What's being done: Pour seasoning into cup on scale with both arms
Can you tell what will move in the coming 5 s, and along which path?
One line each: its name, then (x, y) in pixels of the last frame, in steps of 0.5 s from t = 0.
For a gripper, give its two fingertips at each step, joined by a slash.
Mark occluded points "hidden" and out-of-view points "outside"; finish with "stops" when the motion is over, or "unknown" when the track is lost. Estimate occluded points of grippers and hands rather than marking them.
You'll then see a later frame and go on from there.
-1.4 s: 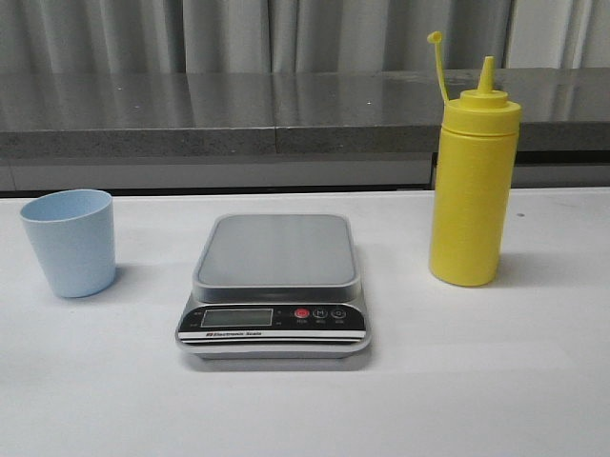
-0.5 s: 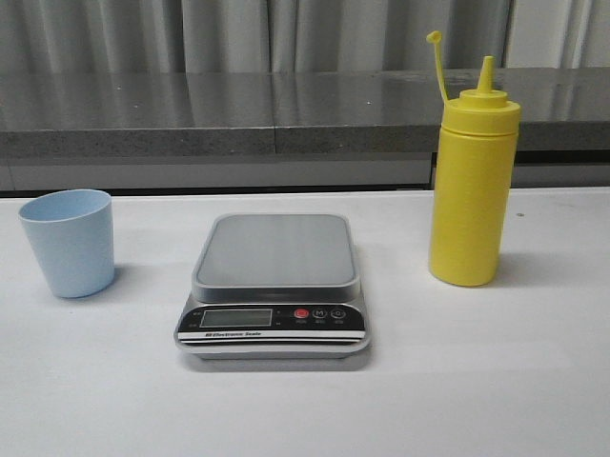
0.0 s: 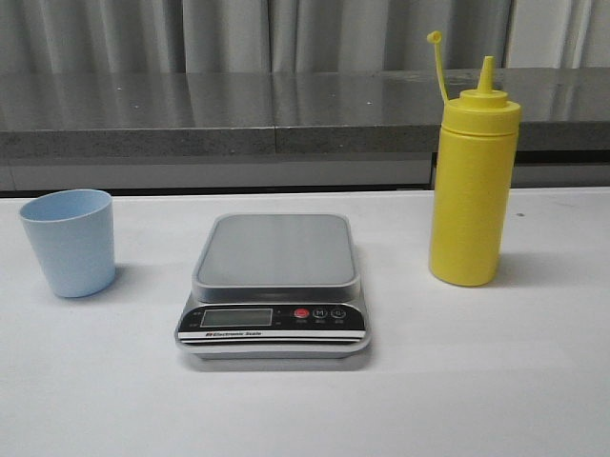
light blue cup: (71, 243) (71, 243) (71, 243) (84, 234) (154, 188) (224, 142) (246, 174) (263, 200) stops
robot's left gripper: outside outside outside/(37, 186) (27, 255)/(65, 251) (58, 231)/(63, 230) (200, 136)/(205, 136) (237, 188)/(251, 188) (229, 145)/(262, 144) outside (1, 10)/(1, 10) outside

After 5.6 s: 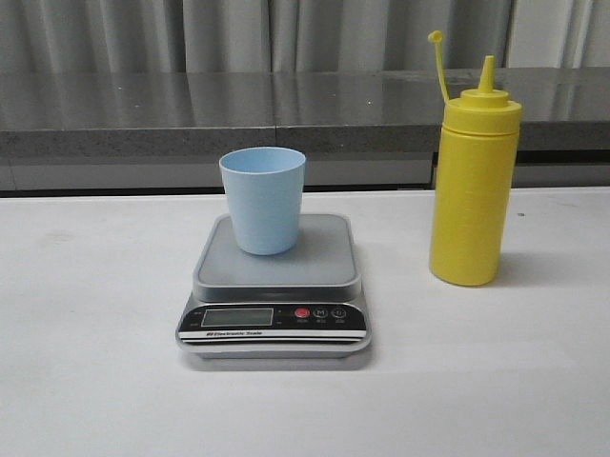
yellow squeeze bottle: (474, 184) (474, 184) (474, 184) (474, 184) (474, 184) (474, 184) (474, 184) (471, 178) (456, 158) (414, 122) (410, 113)
robot's right gripper: outside outside outside outside (570, 156)/outside (483, 159)/(553, 156) (448, 161)/(512, 158) (447, 163)/(497, 160) (425, 146)/(473, 135) (368, 129)/(401, 94) (374, 134)/(392, 88)

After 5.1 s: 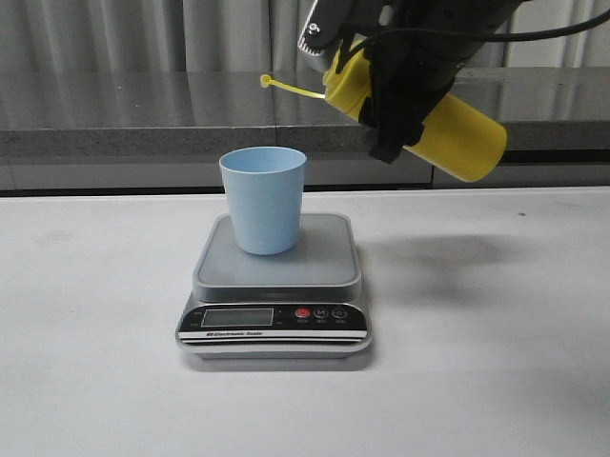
yellow squeeze bottle: (411, 113) (394, 101) (397, 121) (399, 127) (426, 131) (452, 136) (451, 158) (451, 179) (461, 183) stops
robot's right gripper: (381, 128)/(397, 80) (363, 123)/(360, 70) (377, 153)/(357, 103) (380, 157)/(357, 109) (408, 122)/(437, 76) (415, 130)/(458, 109) (426, 140)/(474, 131) (423, 163)/(470, 154) (418, 169)/(478, 157) (452, 128)/(521, 117) outside

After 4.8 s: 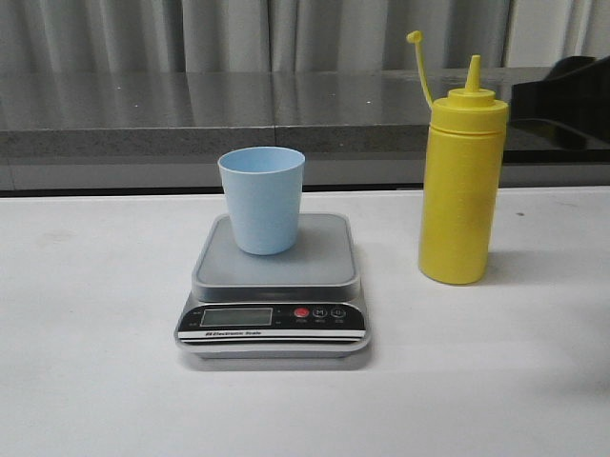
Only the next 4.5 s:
robot's right gripper: (547, 102)/(592, 101) outside outside stops

